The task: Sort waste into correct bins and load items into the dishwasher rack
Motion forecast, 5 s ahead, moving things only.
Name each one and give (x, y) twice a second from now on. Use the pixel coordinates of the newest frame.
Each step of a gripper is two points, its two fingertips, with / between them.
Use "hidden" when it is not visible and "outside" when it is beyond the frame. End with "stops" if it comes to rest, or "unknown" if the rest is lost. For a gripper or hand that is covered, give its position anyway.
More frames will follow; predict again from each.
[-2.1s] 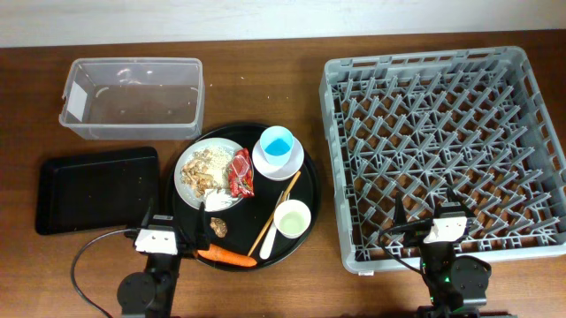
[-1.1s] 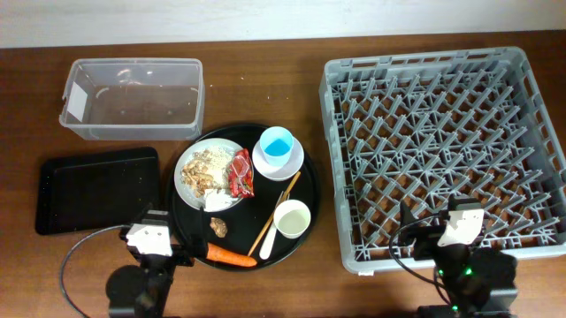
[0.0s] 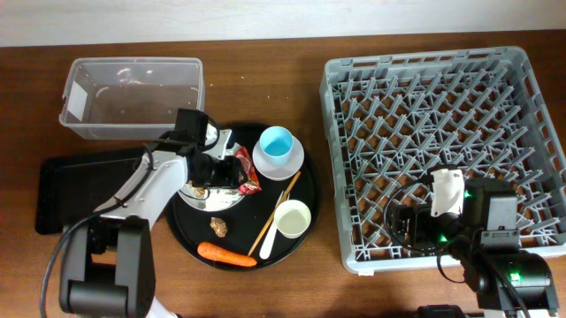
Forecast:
red wrapper: (247, 171) (247, 171) (176, 78) (174, 106) stops
crumpled white napkin: (218, 200) (218, 200) (218, 200) (218, 199) (218, 196) hidden hidden hidden (179, 116) (179, 116) hidden
blue cup: (276, 146) (276, 146) (276, 146) (276, 146) (276, 146) (276, 146) (276, 146) (276, 144) (277, 139) (276, 141) (283, 129)
robot's left gripper: (231, 178)/(246, 178) (239, 179)/(239, 179) (165, 80)/(165, 80) (194, 184)/(221, 181) (204, 164)/(204, 164) (161, 100)/(189, 97) (160, 105)/(201, 105) (231, 133)/(268, 136) (264, 149)/(280, 149) (252, 141)/(276, 141) (273, 126)/(273, 126)
robot's right gripper: (385, 209)/(429, 204) (385, 209)/(429, 204) (385, 210)/(429, 205) (386, 209)/(429, 204) (386, 210)/(429, 205) (386, 210)/(429, 205) (386, 210)/(429, 205) (386, 211)/(429, 206) (385, 212)/(429, 207) (385, 213)/(429, 208) (353, 180)/(384, 163)

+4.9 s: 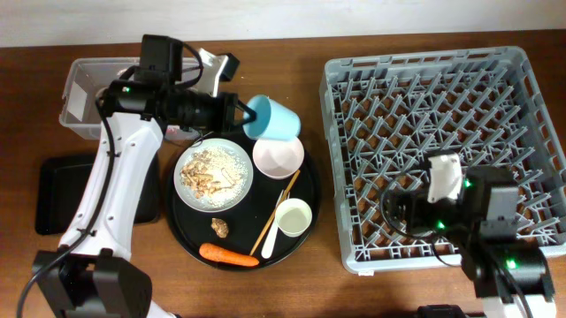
blue cup: (272, 119) (324, 166) (324, 153) (487, 177) (521, 192) (519, 205) hidden (519, 205) stops
white cup: (294, 216) (294, 216) (294, 216) (294, 216) (294, 216) (294, 216) (294, 133) (313, 147) (500, 156) (488, 175) (486, 179)
robot's left gripper: (254, 115)/(254, 115) (310, 153)/(310, 153) (301, 147)/(308, 152) (205, 144)/(218, 145) (205, 146)/(218, 147) (265, 216)/(286, 220) (274, 132)/(274, 132) (297, 147)/(297, 147) (214, 163)/(221, 162) (213, 163)/(222, 162) (225, 160)/(249, 159)
robot's right gripper: (380, 195)/(422, 188) (341, 188)/(336, 156) (338, 175)/(337, 160) (494, 162)/(519, 174) (499, 182)/(540, 212) (407, 170)/(444, 178) (352, 160)/(366, 142) (314, 159)/(313, 140) (491, 152)/(517, 161) (465, 157)/(505, 179) (323, 156)/(359, 145)

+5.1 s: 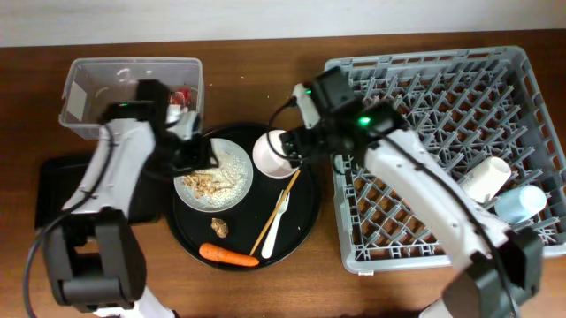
pale pink bowl: (278, 155) (278, 155) (408, 75) (544, 26) (523, 70) (474, 103) (461, 105) stops
wooden chopstick: (274, 214) (274, 214) (274, 214) (274, 214) (274, 214) (274, 214) (274, 214) (274, 214) (302, 205) (322, 203) (340, 204)
white plastic fork: (275, 224) (275, 224) (275, 224) (275, 224) (275, 224) (275, 224) (275, 224) (275, 224) (304, 209) (321, 203) (334, 198)
robot's left gripper: (202, 169)/(226, 165) (142, 177)/(167, 165) (141, 177)/(166, 165) (141, 178)/(166, 165) (141, 178)/(166, 165) (141, 178)/(166, 165) (161, 184)/(192, 176) stops
robot's right gripper: (288, 150)/(325, 134) (302, 152)/(304, 152) (459, 71)/(459, 71) outside (525, 77)/(525, 77) (445, 110)/(474, 92) (277, 188)/(318, 182) (273, 216)/(285, 216) (290, 208)/(295, 208) (357, 171)/(362, 170) (368, 150)/(405, 151)

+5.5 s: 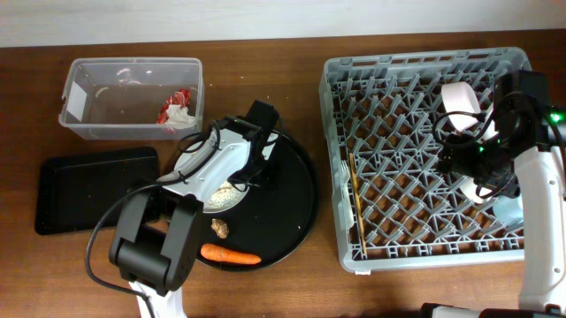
grey plate: (212, 176) (205, 174) (197, 171) (181, 169) (131, 168) (110, 154) (130, 149) (178, 157) (239, 172) (285, 144) (352, 94)
rice and food scraps: (210, 174) (202, 172) (194, 170) (177, 171) (123, 188) (105, 194) stops
robot's left gripper: (248, 181)/(275, 187) (249, 187)/(251, 187) (243, 182)/(243, 182) (219, 174)/(219, 174) (159, 154)/(159, 154) (110, 138)/(110, 138) (108, 143)/(108, 143) (260, 158)/(260, 158) (158, 156)/(206, 152) (91, 190)/(135, 162) (92, 190)/(135, 162)
robot's right gripper: (441, 168)/(486, 184) (441, 168)/(485, 184) (440, 169)/(484, 184) (440, 169)/(484, 184) (440, 169)/(484, 185) (440, 172)/(484, 187) (440, 172)/(484, 188) (440, 173)/(484, 189) (403, 164)/(447, 175) (278, 183)/(286, 182) (452, 80)/(452, 80)

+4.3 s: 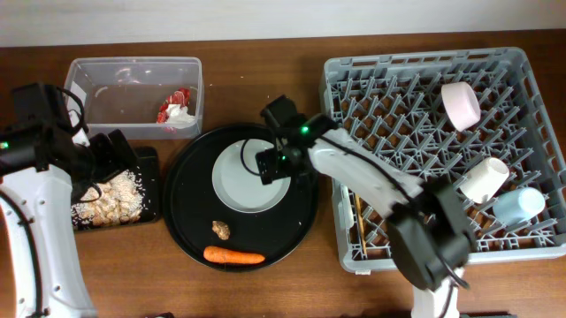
grey plate: (251, 175) (346, 89) (363, 105) (371, 113) stops
brown food lump: (221, 230) (224, 234) (224, 234) (224, 234) (195, 212) hidden hidden (79, 207) (79, 207) hidden hidden
carrot: (233, 256) (238, 261) (238, 261) (238, 261) (236, 257) (235, 256) (235, 256) (238, 248) (197, 223) (135, 216) (103, 212)
robot's left gripper: (87, 187)/(132, 158) (92, 190)/(135, 162) (92, 190)/(135, 162) (170, 218)/(211, 199) (219, 230)/(225, 227) (85, 210)/(90, 202) (208, 227)/(239, 198) (227, 264)/(257, 236) (192, 213)/(199, 208) (104, 215)/(108, 207) (111, 204)/(129, 181)
robot's right gripper: (263, 174)/(299, 165) (421, 82)/(421, 83) (358, 117)/(379, 115) (424, 144)/(473, 156) stops

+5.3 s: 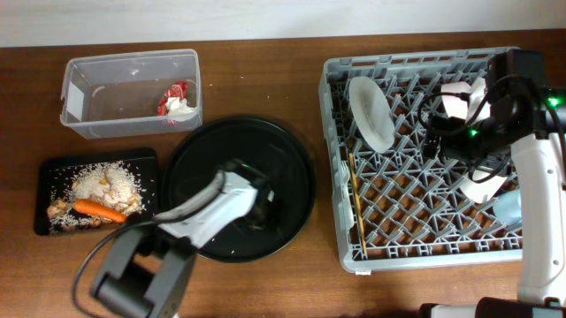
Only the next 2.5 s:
robot's left gripper: (249, 219)/(271, 220) (173, 157)/(213, 152) (108, 223)/(157, 204) (109, 224)/(157, 205) (109, 224)/(157, 205) (142, 196)/(191, 196)
robot's right gripper: (422, 150)/(471, 162) (411, 153)/(457, 162) (419, 205)/(470, 209) (414, 195)/(466, 192) (395, 194)/(441, 189) (395, 194)/(442, 189)

